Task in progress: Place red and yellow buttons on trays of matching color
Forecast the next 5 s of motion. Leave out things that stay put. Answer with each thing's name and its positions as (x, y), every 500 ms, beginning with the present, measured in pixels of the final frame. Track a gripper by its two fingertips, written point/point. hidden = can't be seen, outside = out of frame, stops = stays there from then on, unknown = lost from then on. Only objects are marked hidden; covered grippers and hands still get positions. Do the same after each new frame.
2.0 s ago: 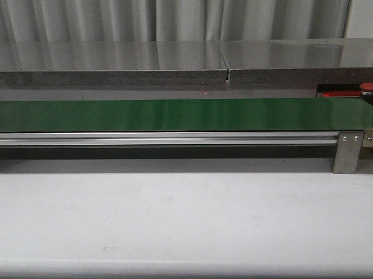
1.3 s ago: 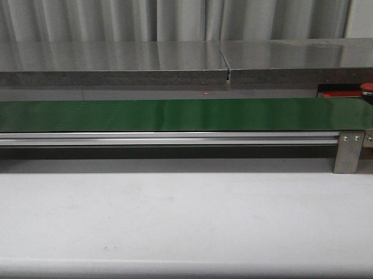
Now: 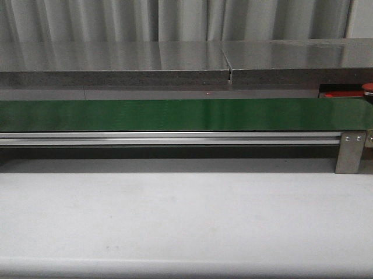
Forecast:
yellow push button: hidden hidden hidden (4, 103) (16, 97) (34, 97) (55, 97) (78, 96) (94, 96) (114, 96) (131, 96)

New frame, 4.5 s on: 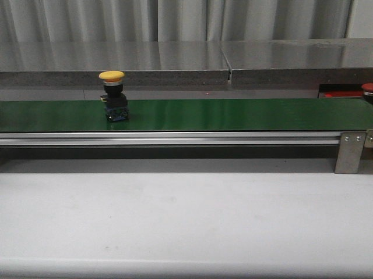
yellow push button: (114, 96) (131, 96) (150, 96) (169, 96) (187, 96) (205, 96) (224, 95) (244, 95) (264, 95) (320, 62) (372, 29)
yellow push button: hidden hidden (3, 103) (11, 97) (26, 97) (43, 96) (61, 96) (80, 96) (99, 95) (118, 95) (137, 95)
robot's right gripper: outside outside outside outside outside outside outside (292, 64)/(328, 68) (259, 80)/(288, 84) (270, 83)/(286, 85) outside

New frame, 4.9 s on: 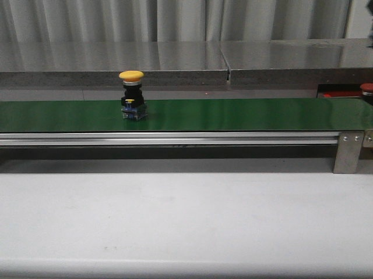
yellow push button: (133, 95) (152, 95) (172, 95) (191, 95) (210, 95) (230, 94) (251, 94) (272, 94) (296, 82) hidden hidden
robot's right gripper: outside outside outside outside outside outside (296, 62)/(322, 61) (271, 87)/(296, 84) (276, 90)/(289, 89) (363, 25)/outside outside

